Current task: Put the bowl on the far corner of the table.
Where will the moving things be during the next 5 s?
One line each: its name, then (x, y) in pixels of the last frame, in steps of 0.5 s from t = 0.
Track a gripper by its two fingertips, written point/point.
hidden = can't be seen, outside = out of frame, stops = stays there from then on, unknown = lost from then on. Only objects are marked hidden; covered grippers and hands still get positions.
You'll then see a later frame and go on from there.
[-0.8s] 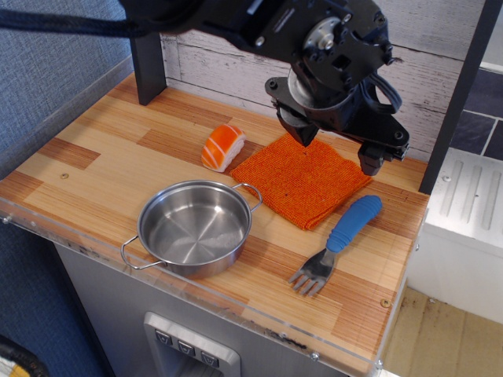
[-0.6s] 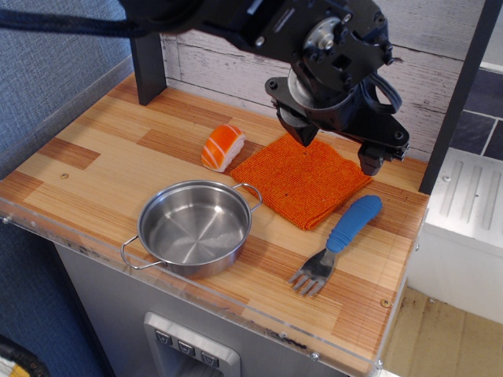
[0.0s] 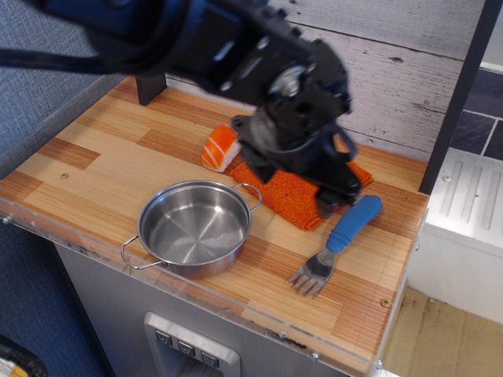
steel pot with two handles: (195, 228) (195, 228) (195, 228) (195, 228) (194, 227) (191, 221) (175, 184) (156, 140) (150, 122) (145, 118) (141, 119)
black robot gripper: (265, 182)/(325, 217) (212, 214)/(266, 249) (216, 232)/(256, 258) (220, 249)/(246, 267) (225, 256)/(240, 266) (223, 246)/(234, 254) (208, 205)/(219, 212) (191, 157)/(201, 164) (184, 136)/(194, 142) (178, 130)/(189, 135) (167, 129)/(189, 138)

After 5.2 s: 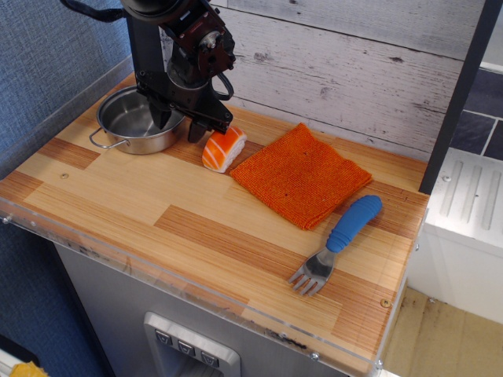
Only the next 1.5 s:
black robot gripper: (160, 129)/(193, 142) (155, 110)/(202, 130) (156, 97)/(208, 119) (157, 92)/(210, 115)

